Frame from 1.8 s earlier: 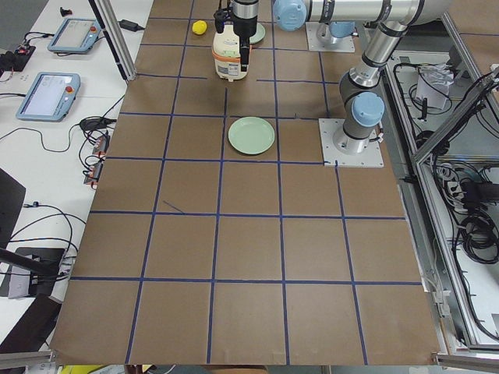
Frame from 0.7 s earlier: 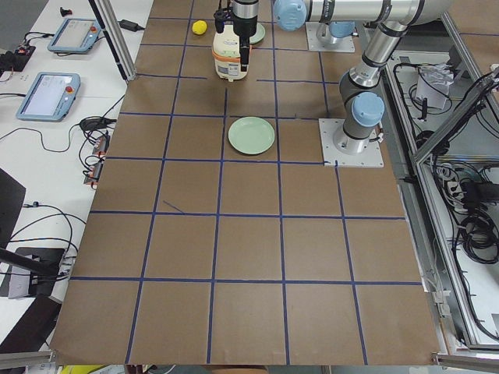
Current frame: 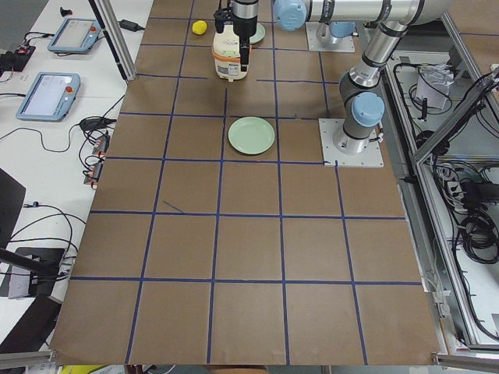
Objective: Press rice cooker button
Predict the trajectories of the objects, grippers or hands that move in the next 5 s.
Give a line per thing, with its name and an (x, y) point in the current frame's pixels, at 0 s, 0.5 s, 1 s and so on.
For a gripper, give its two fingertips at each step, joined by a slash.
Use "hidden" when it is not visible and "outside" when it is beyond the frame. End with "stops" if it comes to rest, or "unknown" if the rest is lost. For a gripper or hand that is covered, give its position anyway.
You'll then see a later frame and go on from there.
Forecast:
robot's right gripper: outside (228, 9)/(228, 9) (225, 16)/(225, 16) (224, 20)/(224, 20) (227, 23)/(227, 23) (228, 24)/(228, 24) stops

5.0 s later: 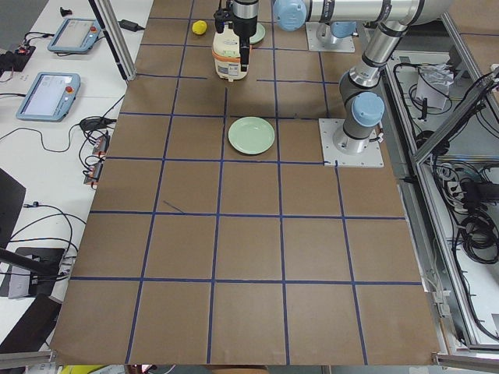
robot's right gripper: (230, 27)/(230, 27) (229, 27)/(229, 27) (230, 24)/(230, 24) (231, 18)/(231, 18) (229, 5)/(229, 1) outside outside outside outside outside outside

